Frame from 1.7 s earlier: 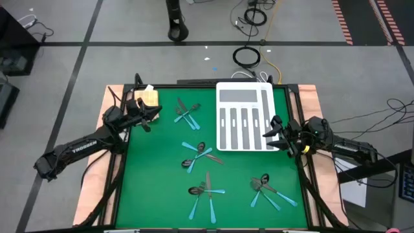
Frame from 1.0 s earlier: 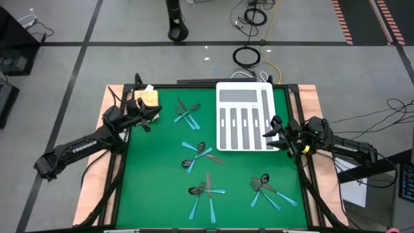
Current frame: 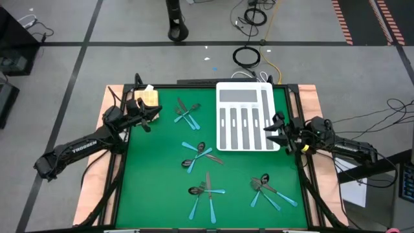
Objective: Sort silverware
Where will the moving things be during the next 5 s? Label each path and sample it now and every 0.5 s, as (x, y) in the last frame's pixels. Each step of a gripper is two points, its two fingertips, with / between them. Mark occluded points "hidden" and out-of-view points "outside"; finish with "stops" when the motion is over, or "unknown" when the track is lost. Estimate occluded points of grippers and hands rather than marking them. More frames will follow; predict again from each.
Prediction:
robot's left gripper: (162, 107)/(163, 107) (161, 105)/(162, 105) (155, 95)/(155, 95) (155, 93)/(155, 93) (171, 100)/(171, 101) (188, 112)/(189, 114) (187, 119)/(186, 125) (186, 114)/(184, 119) (187, 115)/(185, 120) stops
robot's right gripper: (266, 137)/(264, 130) (262, 124)/(262, 119) (263, 117)/(264, 112) (263, 117)/(264, 113) (263, 117)/(264, 113) (261, 120)/(262, 115) stops

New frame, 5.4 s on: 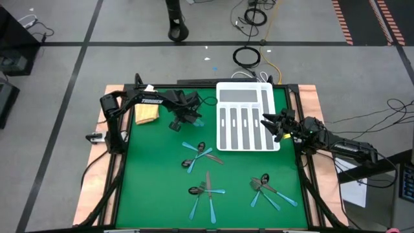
blue-handled fork: (188, 118) (189, 114) (198, 109) (210, 115) (219, 121) (221, 124) (221, 125) (222, 126) (222, 125) stops
robot's left gripper: (185, 121)/(184, 122) (183, 119)/(183, 119) (207, 107)/(207, 108) (216, 117)/(216, 117) (223, 120)/(223, 120) (223, 123)/(222, 123) (223, 126)/(222, 126) (224, 127)/(223, 127) (225, 126)/(224, 127) (226, 125)/(225, 126) (224, 122)/(223, 122)

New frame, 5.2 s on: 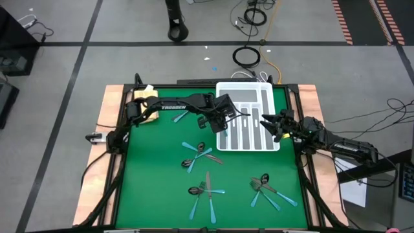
robot's left gripper: (222, 122)/(222, 122) (228, 121)/(227, 121) (224, 118)/(223, 118) (220, 121)/(219, 122) (223, 125)/(222, 125) (225, 124)/(220, 125) (216, 96)/(215, 101) (186, 95)/(190, 99) (190, 102)/(194, 106) (189, 103)/(194, 109) (190, 105)/(195, 111)

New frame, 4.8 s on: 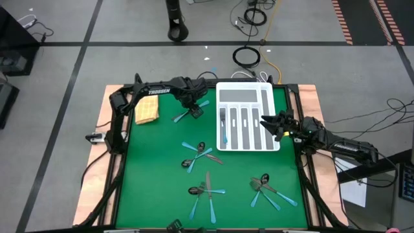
robot's left gripper: (188, 105)/(193, 111) (190, 108)/(194, 113) (192, 109)/(192, 109) (192, 109)/(193, 110) (195, 107)/(197, 110) (195, 107)/(196, 108) (195, 107)/(195, 107) (197, 103)/(198, 103) (196, 102)/(200, 107) (196, 103)/(199, 107) (197, 106)/(197, 106)

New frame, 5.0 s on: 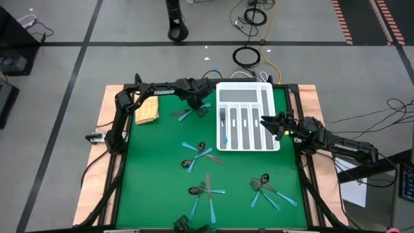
blue-handled fork: (190, 111) (190, 111) (190, 111) (190, 111) (191, 111) (191, 110) (196, 111) (217, 115) (232, 117) (235, 116) (236, 116)
robot's left gripper: (197, 106)/(197, 106) (199, 103)/(199, 104) (196, 101)/(200, 105) (194, 105)/(198, 110) (196, 107)/(196, 108) (194, 106)/(194, 107) (196, 106)/(196, 106) (232, 102)/(232, 102) (241, 116)/(241, 116) stops
robot's right gripper: (260, 121)/(261, 117) (260, 121)/(261, 118) (260, 121)/(261, 118) (260, 121)/(261, 118) (260, 120)/(261, 117) (260, 120)/(261, 117) (260, 120)/(261, 116) (260, 121)/(261, 118) (264, 115)/(263, 112) (261, 108)/(262, 108) (246, 105)/(249, 103)

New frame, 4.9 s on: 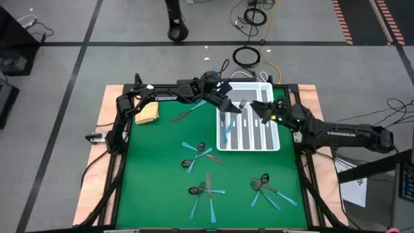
blue-handled fork: (235, 116) (236, 116) (237, 115) (242, 107) (244, 101) (239, 108) (235, 119) (233, 126) (230, 133) (223, 137) (223, 139)
robot's left gripper: (241, 113)/(241, 113) (241, 113)/(241, 113) (241, 112)/(241, 112) (239, 106)/(239, 107) (232, 91)/(232, 92) (225, 76)/(224, 78) (221, 99)/(217, 100) (217, 122)/(210, 123) (216, 133)/(209, 133) stops
robot's right gripper: (250, 104)/(252, 101) (243, 102)/(245, 100) (240, 101)/(240, 101) (243, 97)/(243, 97) (241, 95)/(241, 95) (234, 115)/(234, 115) (247, 120)/(247, 120) (245, 127)/(245, 127) (243, 133)/(243, 133) (235, 138)/(235, 138) (241, 137)/(241, 137)

